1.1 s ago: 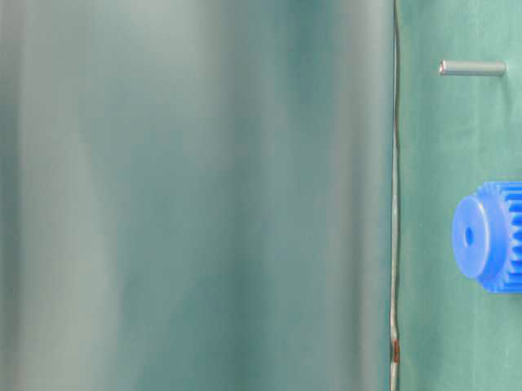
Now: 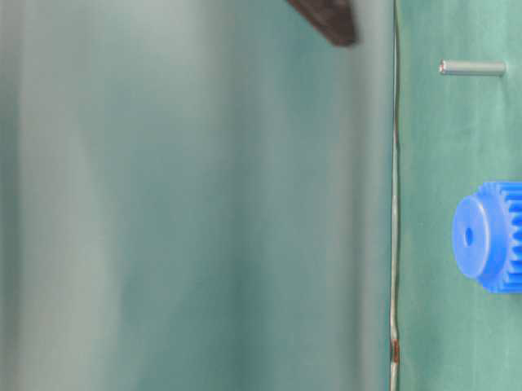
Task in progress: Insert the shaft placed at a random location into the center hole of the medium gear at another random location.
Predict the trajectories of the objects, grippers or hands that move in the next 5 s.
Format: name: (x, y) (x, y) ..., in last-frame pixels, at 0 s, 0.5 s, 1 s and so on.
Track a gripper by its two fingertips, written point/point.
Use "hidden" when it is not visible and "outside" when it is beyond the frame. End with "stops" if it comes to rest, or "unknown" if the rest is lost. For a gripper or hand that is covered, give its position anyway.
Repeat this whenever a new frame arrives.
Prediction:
silver metal shaft: (473, 68) (473, 68) (473, 68) (440, 73) (408, 77) (389, 88) (391, 155) (392, 231) (424, 237) (452, 236) (470, 237)
black robot gripper: (347, 43)/(352, 39) (440, 73)/(420, 65) (456, 75)/(440, 69) (422, 80)/(413, 75) (391, 84)/(387, 79) (372, 96)/(369, 91) (372, 162)/(369, 157) (370, 239)/(367, 234) (401, 246)/(397, 240) (428, 245)/(425, 240) (446, 247)/(442, 241)

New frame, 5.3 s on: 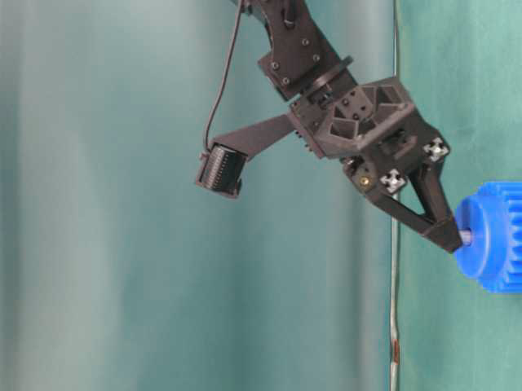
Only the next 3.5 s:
black robot gripper: (457, 248)/(453, 242) (463, 249)/(459, 243) (466, 250)/(461, 243) (453, 260)/(438, 244) (354, 253)/(346, 237) (308, 200)/(304, 187) (282, 137)/(280, 128) (256, 74)/(256, 68)

